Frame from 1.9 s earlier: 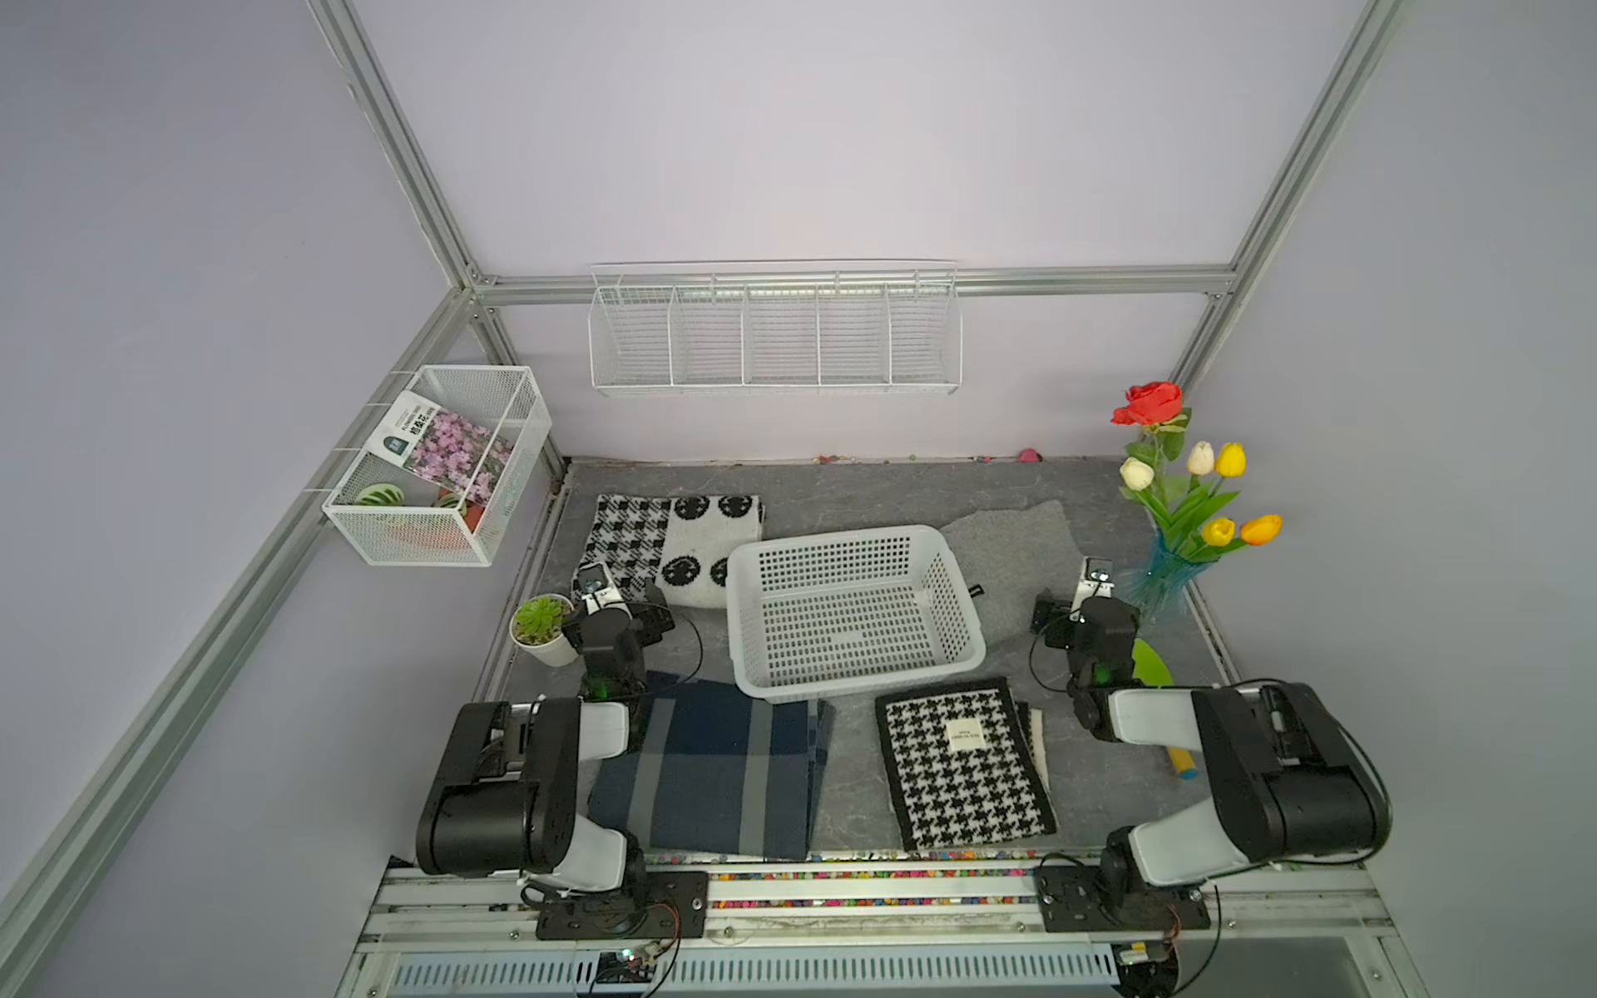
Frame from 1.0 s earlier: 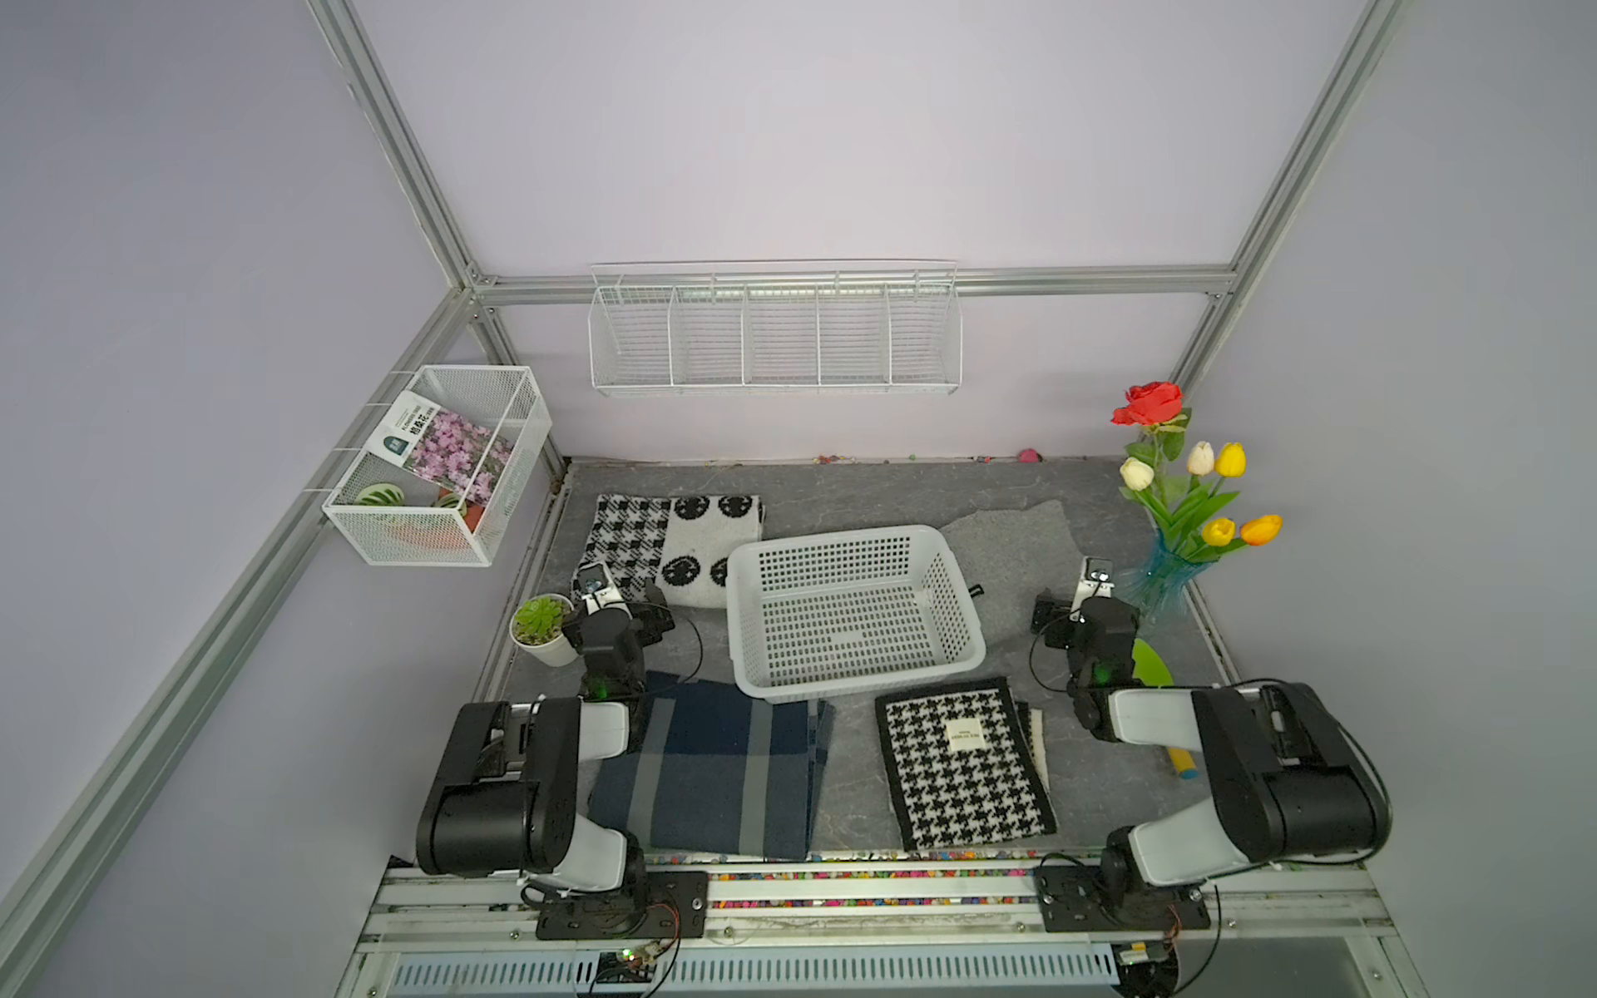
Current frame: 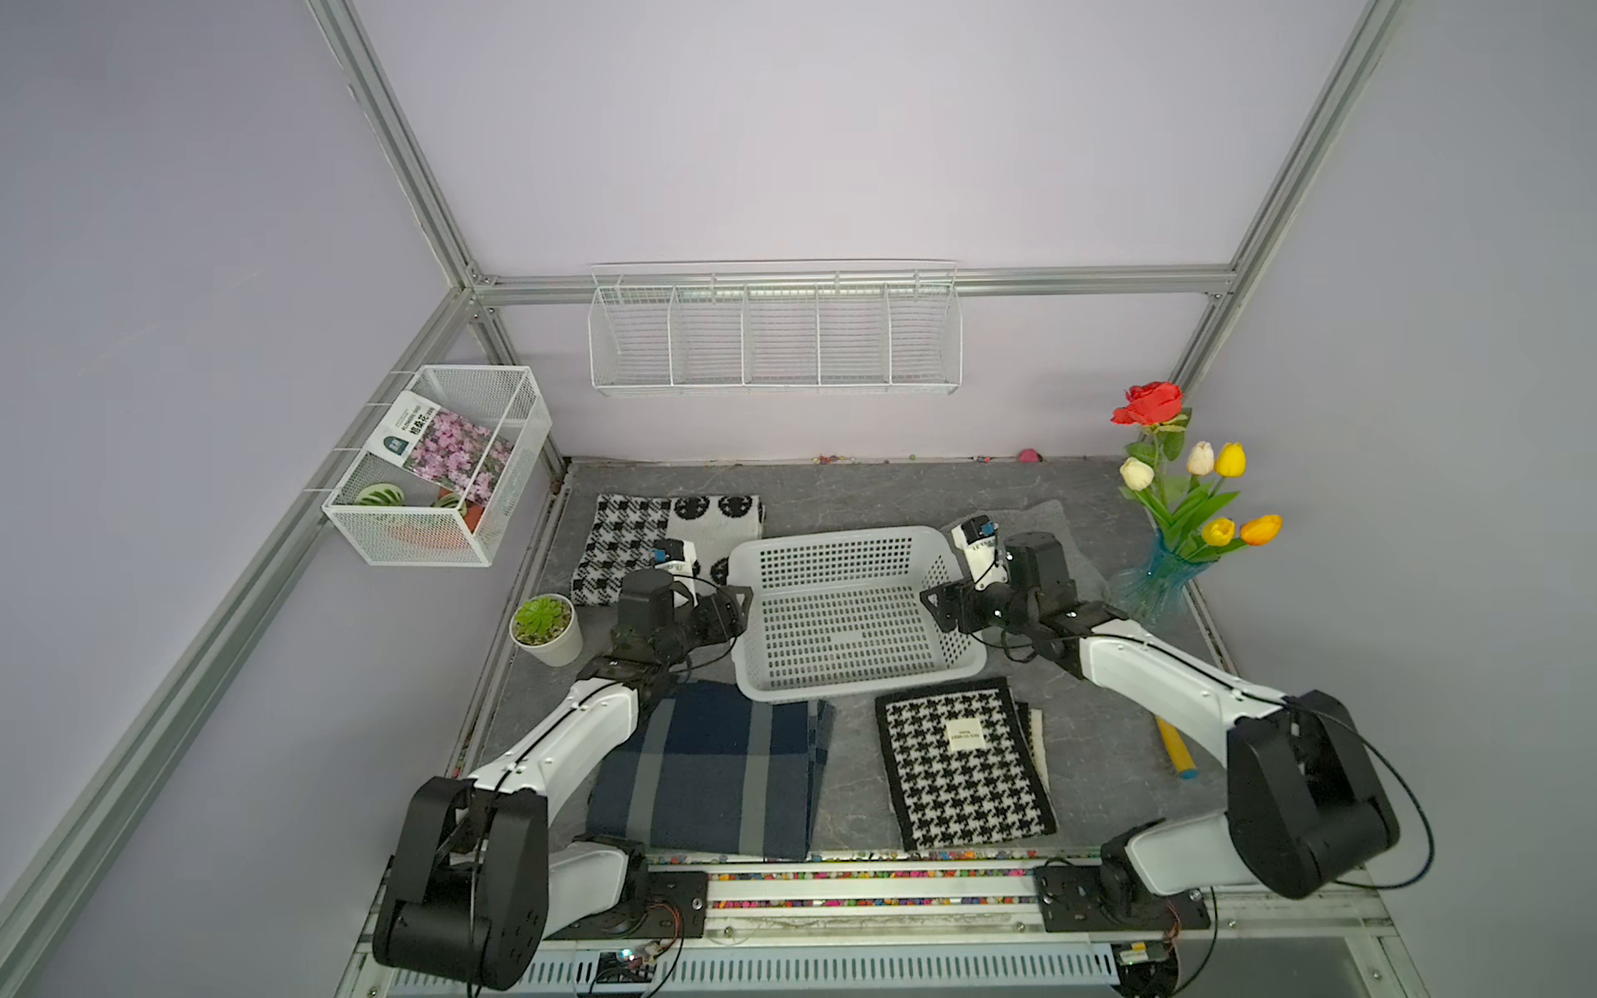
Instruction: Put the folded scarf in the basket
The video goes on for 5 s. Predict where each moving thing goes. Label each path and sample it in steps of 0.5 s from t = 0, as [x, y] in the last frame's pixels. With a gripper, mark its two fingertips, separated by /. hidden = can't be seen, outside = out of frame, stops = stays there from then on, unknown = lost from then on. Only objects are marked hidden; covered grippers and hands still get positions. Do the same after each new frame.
white plastic basket: [853, 611] [856, 611] [876, 596] stops
navy plaid folded scarf: [711, 766] [711, 766] [725, 750] [729, 746] [729, 746] [732, 749] [740, 751] [751, 752] stops
robot's left gripper: [713, 598]/[750, 592] [736, 610]/[760, 606] [771, 582]/[785, 580] [748, 581]/[779, 578] [723, 598]/[758, 593] [721, 604]/[757, 599] [720, 621]/[754, 615] [707, 673]/[747, 661] [654, 702]/[703, 671] [679, 706]/[711, 683] [689, 701]/[718, 682]
robot's right gripper: [921, 595]/[959, 585] [907, 605]/[933, 595] [930, 602]/[959, 594] [903, 615]/[941, 602] [835, 746]/[875, 710] [796, 766]/[838, 736] [806, 749]/[820, 740] [831, 752]/[847, 742] [837, 759]/[858, 744] [848, 768]/[885, 745] [833, 757]/[849, 747]

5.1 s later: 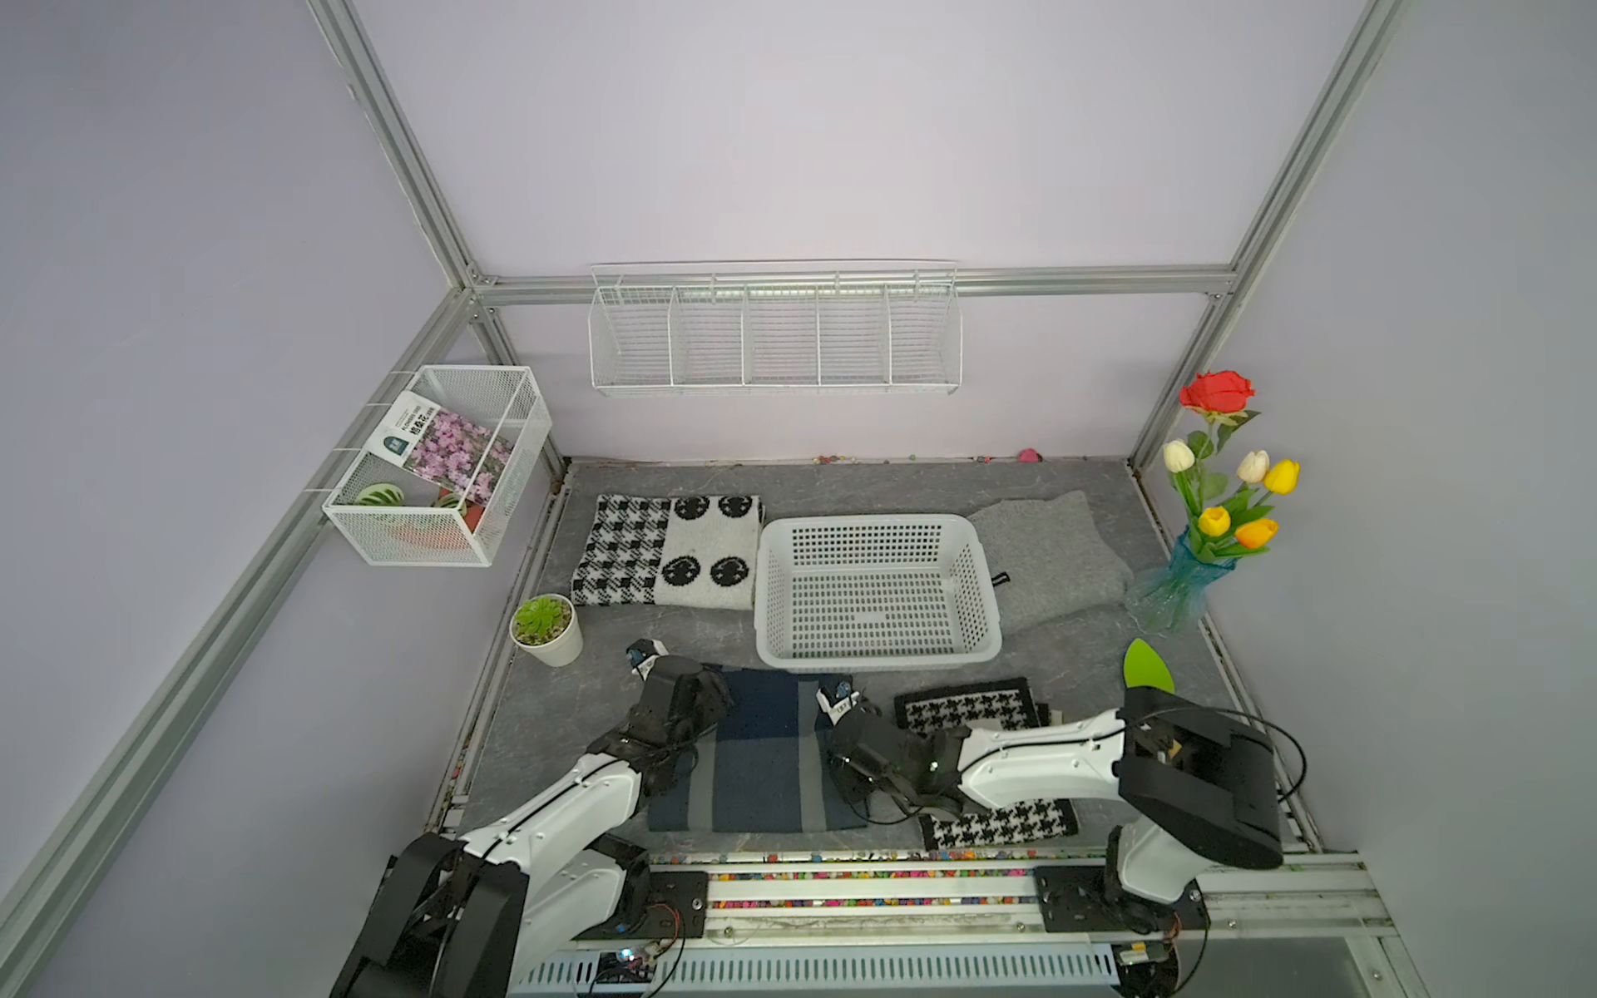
navy plaid folded scarf: [759, 748] [776, 747] [789, 746] [766, 756] [766, 751] [786, 701] [819, 616] [839, 576] [851, 585] [861, 588] [863, 589]
robot's left gripper: [688, 701]/[720, 679] [692, 699]/[725, 677] [733, 676]/[733, 676] [728, 681]/[730, 680] [729, 678]/[731, 677] [730, 624]/[732, 623] [753, 548]/[755, 547] [795, 500]/[797, 499] [809, 525]/[811, 524] [798, 533]/[821, 526] [818, 507]/[848, 503]
robot's right gripper: [834, 755]/[839, 752] [866, 759]/[871, 756] [865, 762]/[870, 758] [827, 775]/[831, 770] [814, 750]/[819, 745] [832, 686]/[837, 681] [873, 612]/[878, 608] [896, 578]/[901, 575] [913, 586]/[918, 583] [920, 598]/[944, 584] [892, 591]/[912, 580]

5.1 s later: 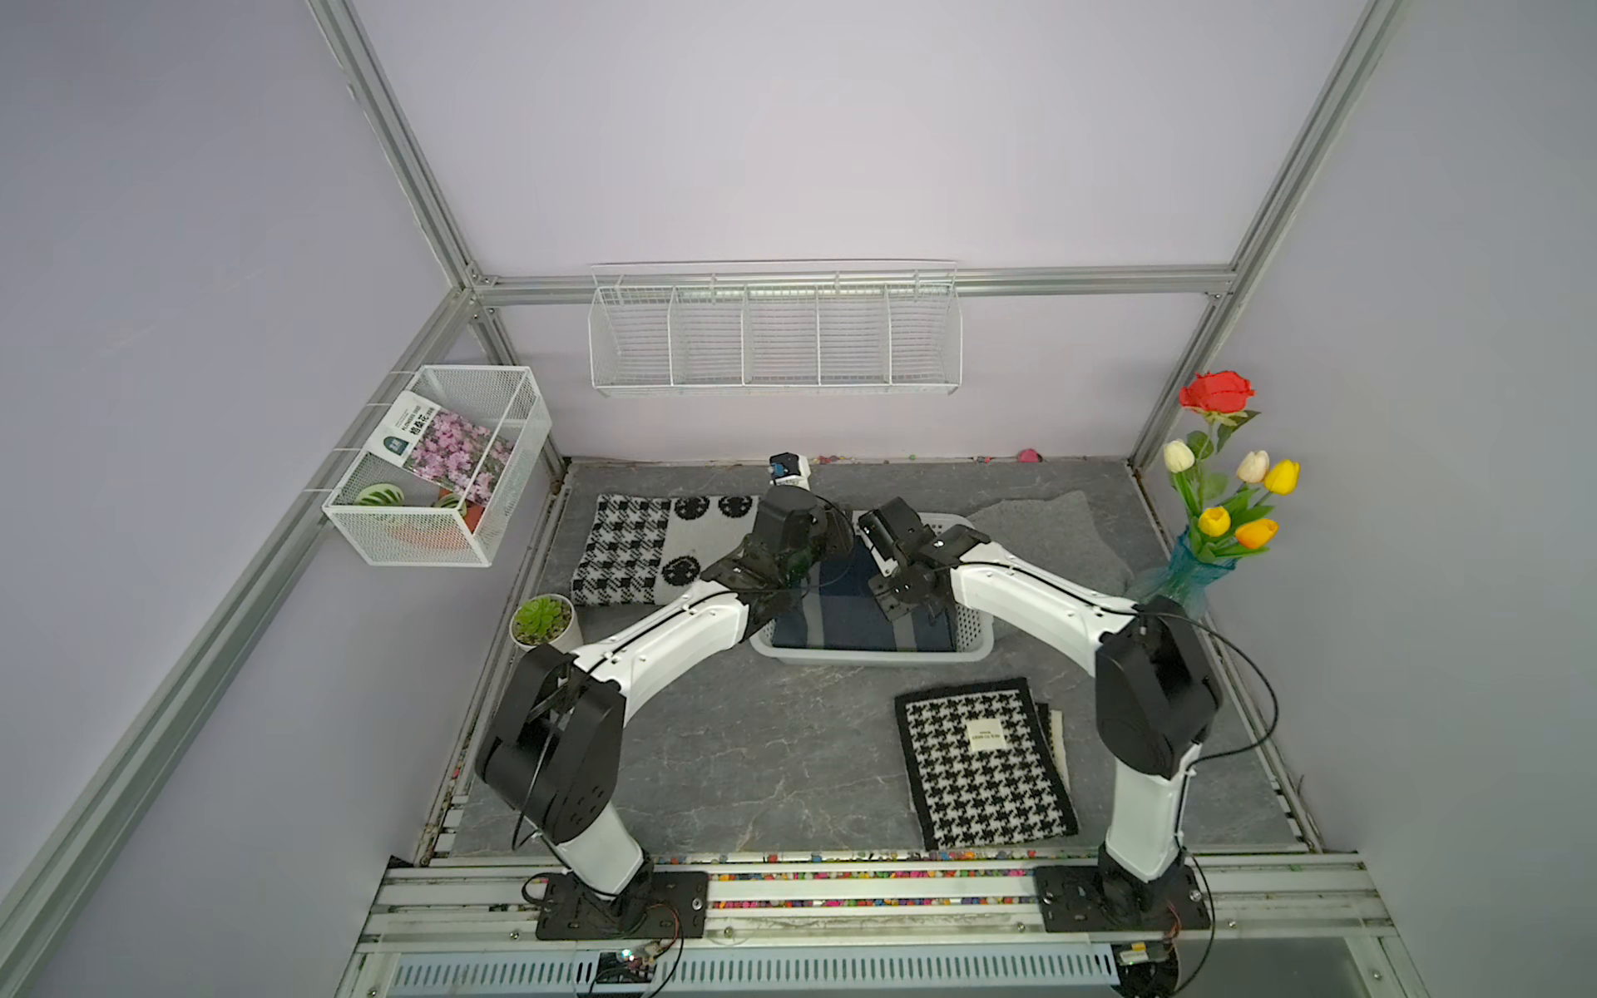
houndstooth folded scarf with black border: [986, 763] [986, 763] [986, 763] [986, 763] [986, 763] [979, 763] [948, 763] [919, 763] [919, 763] [908, 761] [896, 758]
robot's left gripper: [823, 511]/[849, 507] [827, 565]/[851, 561] [804, 579]/[826, 576] [778, 573]/[807, 570] [827, 574]/[862, 576] [827, 658]/[859, 663] [832, 718]/[861, 720] [857, 707]/[881, 710] [834, 730]/[862, 732] [837, 741]/[865, 745] [837, 740]/[868, 744]
robot's right gripper: [888, 595]/[906, 585] [898, 613]/[916, 604] [932, 659]/[957, 647] [955, 680]/[986, 669] [956, 696]/[988, 685] [963, 758]/[1000, 744] [899, 776]/[928, 763] [927, 752]/[962, 740] [965, 753]/[1014, 748] [933, 754]/[977, 751] [934, 748]/[938, 748]

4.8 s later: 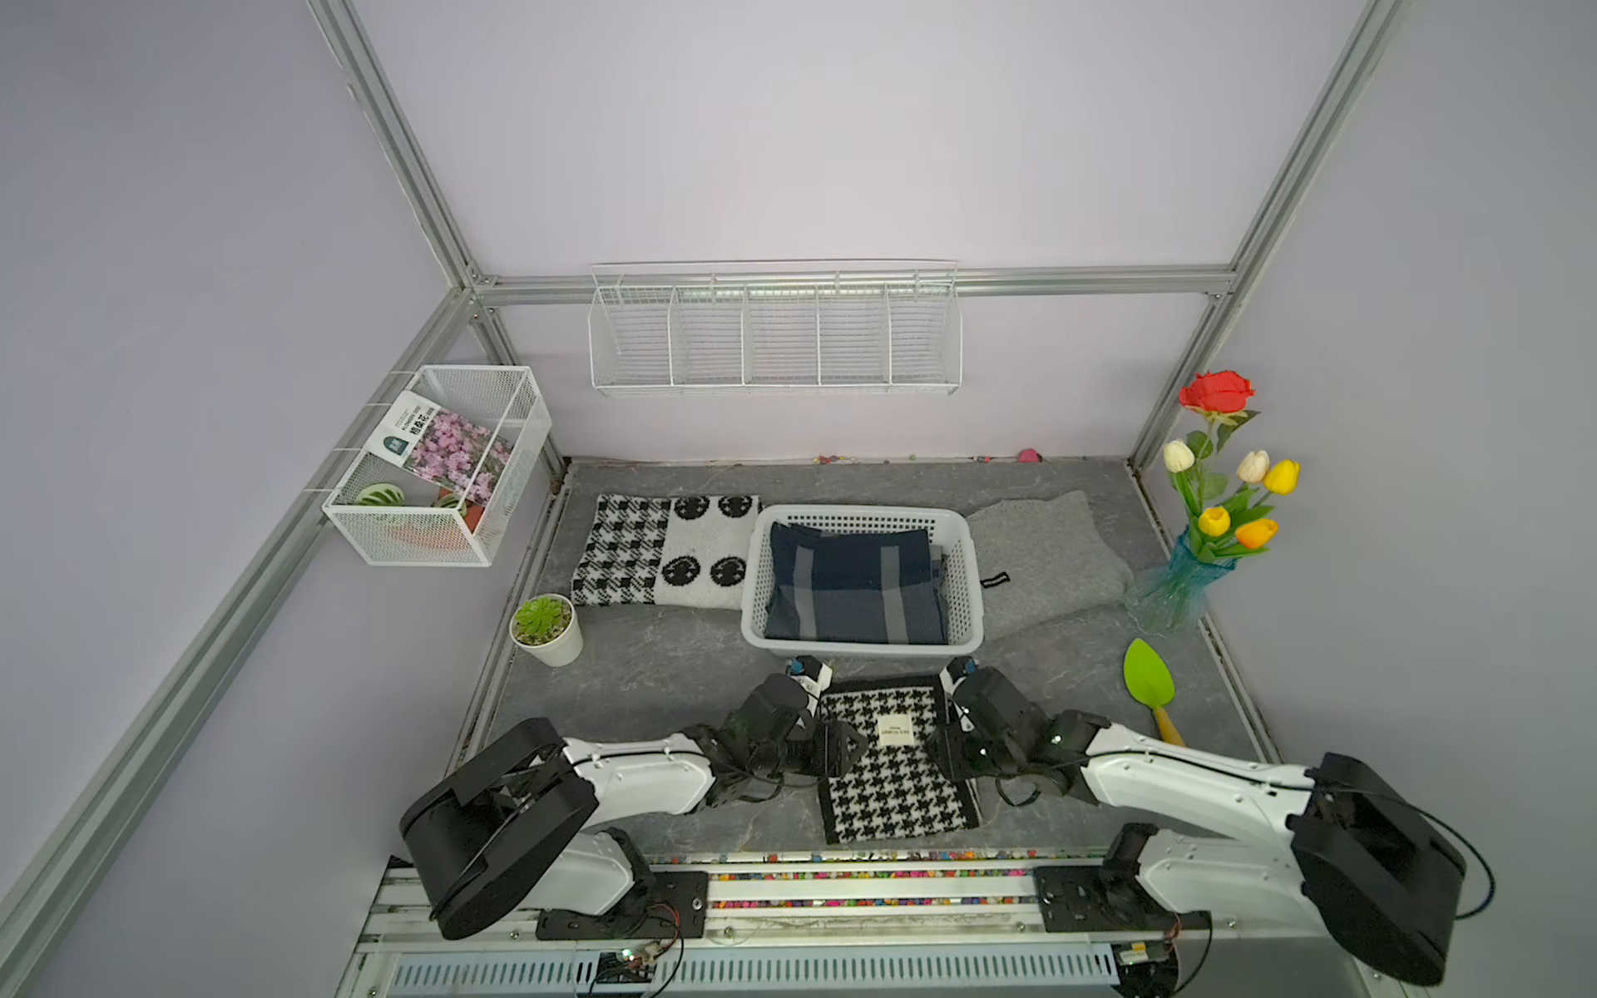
white plastic basket: [863, 579] [863, 579] [863, 579] [863, 579] [863, 579] [863, 579] [863, 586] [864, 596] [866, 606] [870, 625] [865, 631]
navy plaid folded scarf: [856, 584] [856, 584] [856, 584] [856, 584] [856, 584] [856, 584] [857, 593] [859, 604] [861, 614] [865, 630] [860, 636]
houndstooth folded scarf with black border: [896, 758] [896, 758] [893, 756] [891, 751] [893, 621] [860, 584] [853, 585] [853, 595] [853, 604] [853, 623] [851, 628]
robot's left gripper: [838, 741]/[866, 745] [837, 738]/[869, 742] [860, 745]/[863, 745] [870, 721]/[873, 722] [874, 588]/[879, 589] [836, 539]/[840, 538] [820, 567]/[838, 566] [796, 592]/[831, 587] [792, 623]/[837, 619] [799, 653]/[842, 652] [776, 645]/[822, 645]
robot's right gripper: [929, 750]/[950, 747] [933, 748]/[941, 748] [927, 751]/[933, 750] [921, 740]/[925, 738] [904, 617]/[910, 615] [864, 566]/[869, 565] [882, 588]/[887, 586] [905, 608]/[928, 602] [910, 655]/[935, 645] [900, 676]/[927, 661] [958, 649]/[991, 640]

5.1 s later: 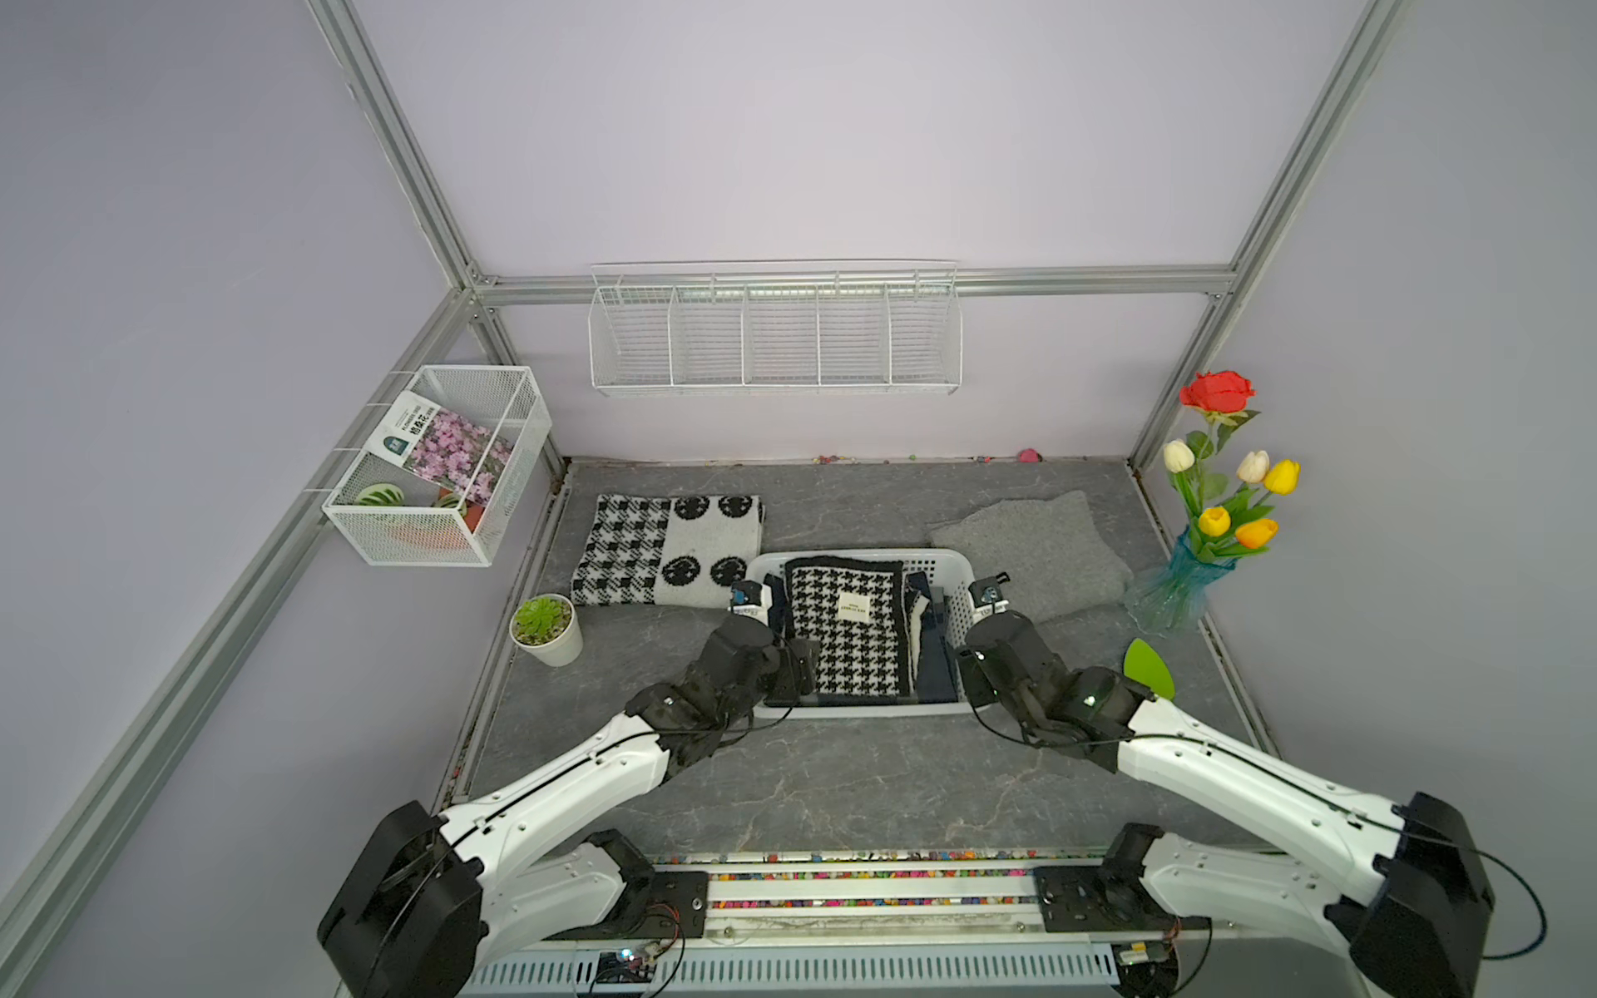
white plastic basket: [863, 631] [846, 631] [840, 631] [838, 631] [838, 631] [835, 631] [833, 631] [837, 625] [846, 605] [853, 584] [853, 576]
navy plaid folded scarf: [858, 636] [841, 636] [835, 636] [833, 636] [833, 636] [831, 636] [829, 636] [832, 630] [841, 610] [849, 589] [851, 581]
houndstooth folded scarf with black border: [851, 629] [833, 626] [825, 628] [823, 629] [823, 629] [823, 629] [823, 629] [828, 622] [841, 601] [851, 579] [851, 569]
grey folded scarf: [1038, 564] [1038, 564] [1038, 564] [1037, 565] [1032, 577] [1043, 625] [1053, 671] stops
green trowel with yellow handle: [1158, 699] [1158, 699] [1158, 699] [1158, 699] [1158, 699] [1160, 703] [1173, 724] stops
robot's left gripper: [770, 646]/[816, 646] [762, 643]/[807, 644] [768, 641]/[811, 644] [774, 645]/[816, 650] [786, 649]/[826, 655] [802, 656]/[843, 663] [845, 599]/[888, 603] [855, 603]/[898, 607] [871, 579]/[913, 583] [873, 559]/[913, 562] [879, 549]/[920, 548]
robot's right gripper: [963, 648]/[997, 640] [942, 664]/[967, 659] [956, 636]/[988, 633] [973, 577]/[1001, 580] [975, 614]/[995, 616] [980, 676]/[1002, 677] [984, 702]/[1008, 702] [978, 708]/[998, 707] [981, 711]/[1005, 709] [969, 704]/[992, 700] [968, 748]/[992, 741]

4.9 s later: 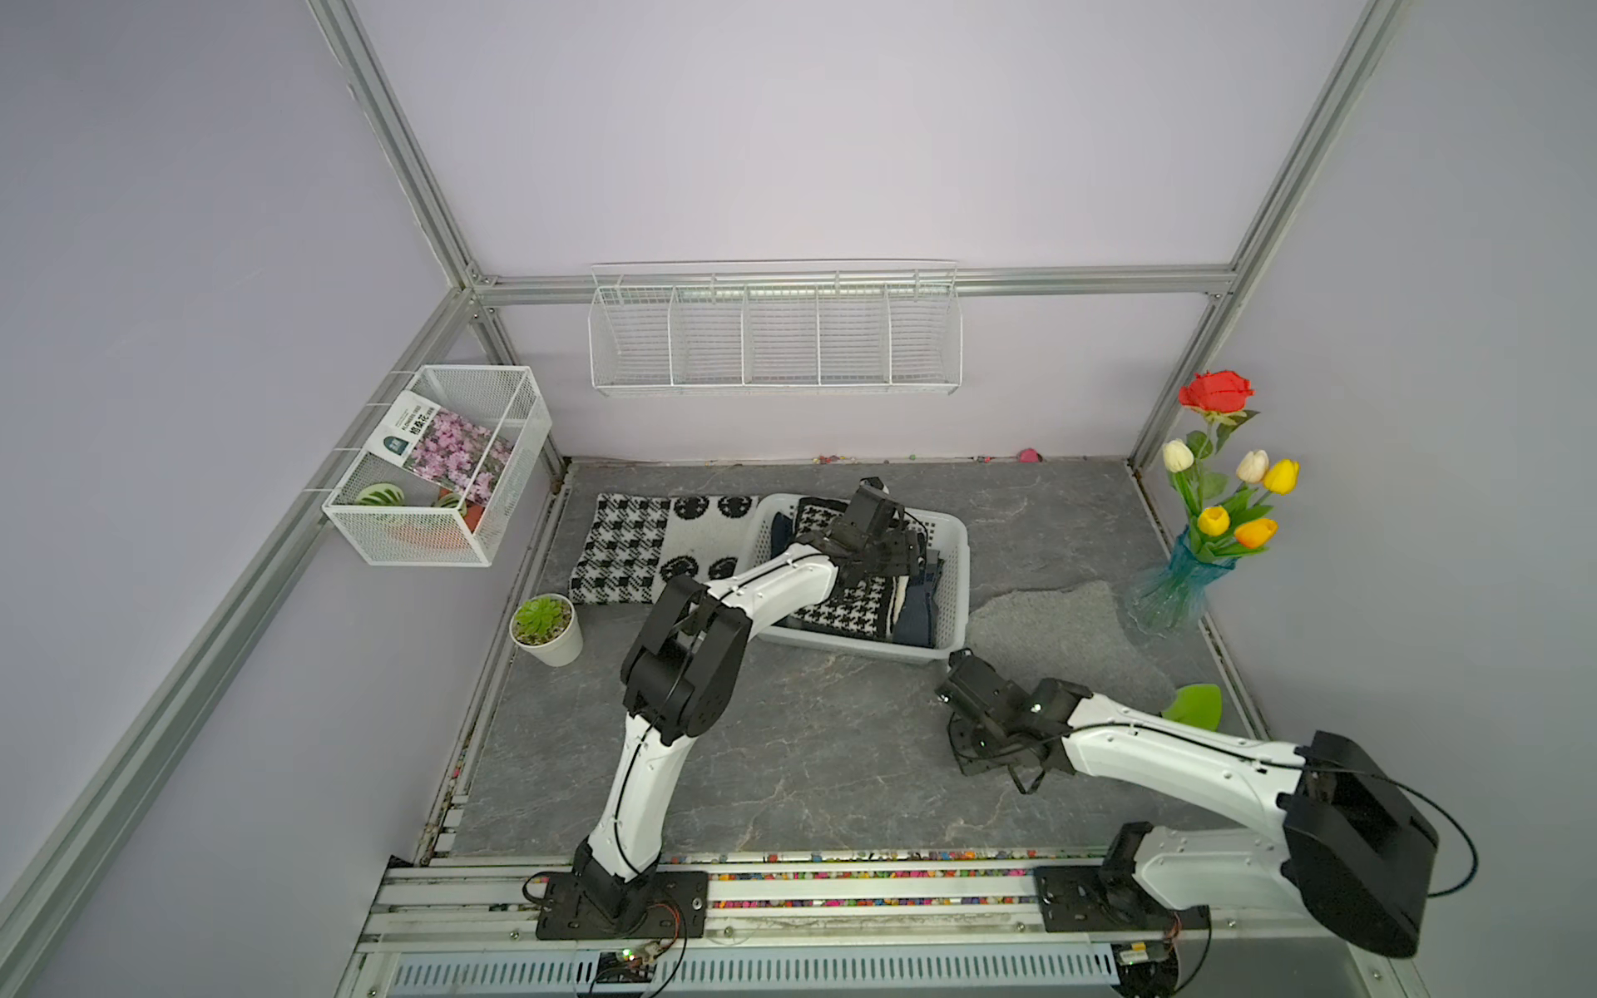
grey folded scarf: [1061, 674] [1061, 674] [1055, 674] [1041, 701] [993, 712] [953, 720] [942, 723] [920, 730] [893, 739] stops
robot's left gripper: [878, 549]/[919, 549] [878, 543]/[923, 541] [855, 625]/[896, 627] [880, 656]/[920, 661] [882, 650]/[924, 658] [818, 710]/[863, 718] [830, 722]/[872, 726] [864, 726]/[868, 726] [801, 724]/[818, 724] [786, 719]/[819, 719] [787, 719]/[819, 718]
robot's right gripper: [961, 745]/[984, 739] [982, 694]/[1008, 691] [977, 694]/[999, 691] [973, 731]/[996, 726] [931, 745]/[953, 740] [864, 735]/[886, 728] [920, 729]/[946, 719] [942, 723]/[968, 714] [954, 697]/[993, 692] [952, 708]/[996, 708] [928, 705]/[964, 705]

